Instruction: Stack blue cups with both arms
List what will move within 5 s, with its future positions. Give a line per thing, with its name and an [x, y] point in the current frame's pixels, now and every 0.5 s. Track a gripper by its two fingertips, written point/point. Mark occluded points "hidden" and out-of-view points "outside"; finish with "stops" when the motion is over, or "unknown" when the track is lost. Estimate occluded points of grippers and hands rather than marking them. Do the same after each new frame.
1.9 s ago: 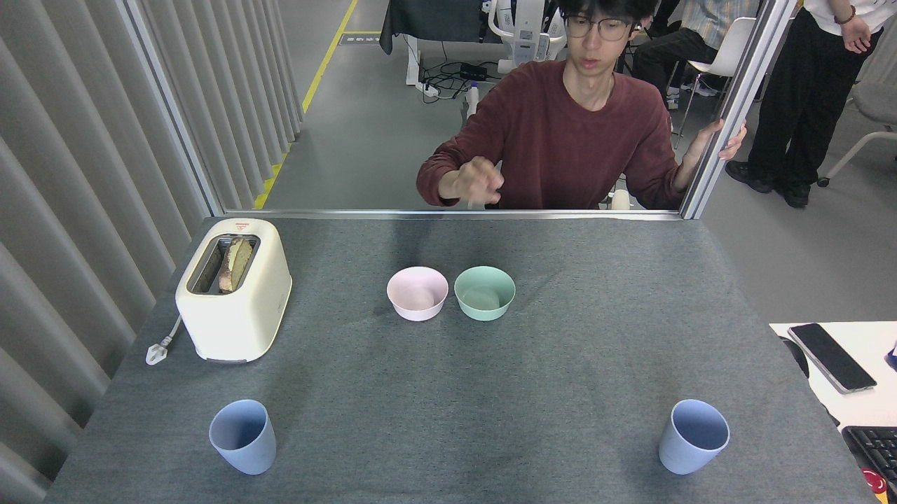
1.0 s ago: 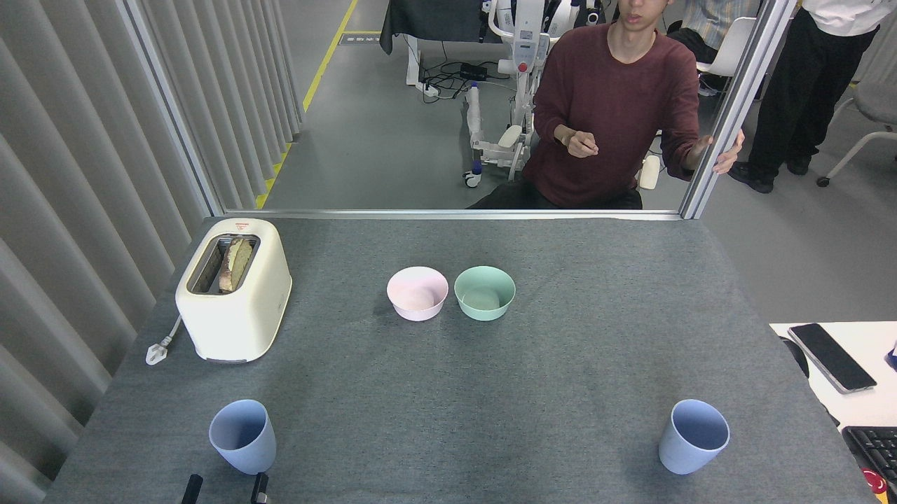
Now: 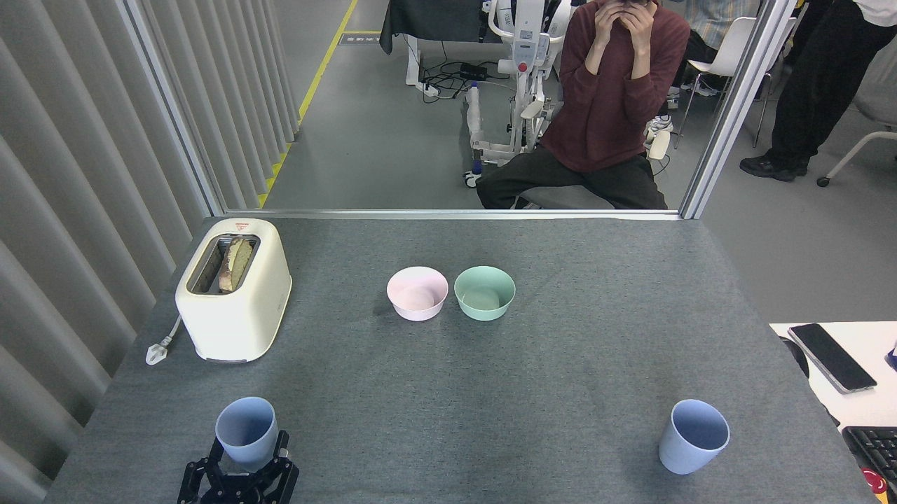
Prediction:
blue cup: [248, 433] [289, 378] [434, 373] [519, 410] [513, 456] [502, 466] [495, 468] [490, 475] stops
robot's left gripper: [223, 429]/[279, 427] [256, 387]/[289, 388] [440, 351]/[470, 376] [520, 379]/[547, 414] [500, 437]/[526, 473] [489, 439]/[522, 481] [480, 441]/[514, 485] [475, 440]/[514, 491] [465, 437]/[505, 487] [438, 449]/[476, 501] [237, 418]/[284, 433]

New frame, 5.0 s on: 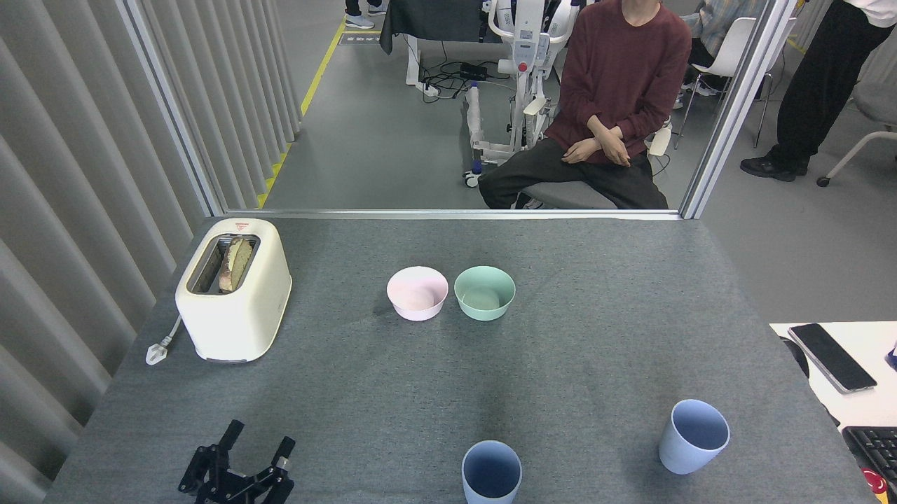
blue cup: [694, 435] [694, 435] [694, 435] [696, 431] [611, 418] [524, 420] [502, 438] [496, 457] stops
robot's left gripper: [239, 418]/[286, 433] [204, 441]/[253, 452] [205, 453]/[254, 464] [205, 451]/[254, 463] [211, 454]/[259, 466] [211, 458]/[260, 470] [210, 457]/[259, 469] [211, 456]/[259, 468] [216, 455]/[264, 467] [217, 477]/[272, 490] outside
robot's right gripper: outside [727, 473]/[664, 464] [729, 449]/[668, 442] [707, 410]/[684, 407] [633, 373]/[608, 379] [513, 388]/[487, 405] [499, 406]/[473, 424] [524, 409]/[467, 449] [689, 389]/[625, 397] outside outside

